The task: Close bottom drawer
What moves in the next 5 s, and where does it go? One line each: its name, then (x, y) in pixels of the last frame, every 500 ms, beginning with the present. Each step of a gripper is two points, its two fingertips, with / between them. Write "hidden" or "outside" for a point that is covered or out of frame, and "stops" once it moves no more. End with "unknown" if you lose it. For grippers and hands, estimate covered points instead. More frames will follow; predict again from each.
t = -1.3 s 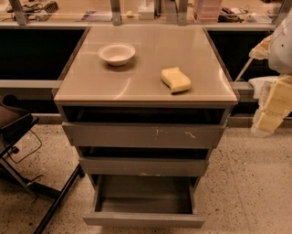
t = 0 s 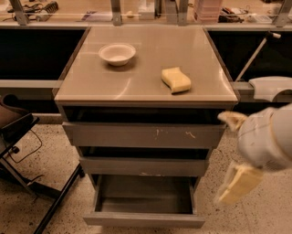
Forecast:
white gripper with yellow fingers: (219, 116)/(219, 202) (197, 163)/(195, 226) (190, 185)/(186, 232) (188, 194)/(183, 232) (182, 218)/(177, 232) (179, 222)/(173, 232) (176, 220)/(168, 232) (173, 225)/(165, 232) (174, 230)/(164, 232) (177, 230)/(163, 232) (178, 225)/(162, 232)

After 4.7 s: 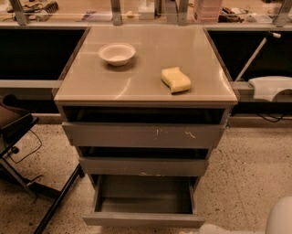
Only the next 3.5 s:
grey drawer: (144, 201) (144, 198) (144, 193) (144, 186) (144, 184) (144, 184) (144, 180) (144, 177)
white gripper with yellow fingers: (178, 230)/(163, 232) (178, 222)/(162, 232) (172, 214)/(157, 232) (163, 207)/(149, 232) (159, 204)/(145, 232) (154, 202)/(141, 232) (146, 195)/(133, 224) (141, 191)/(127, 219)

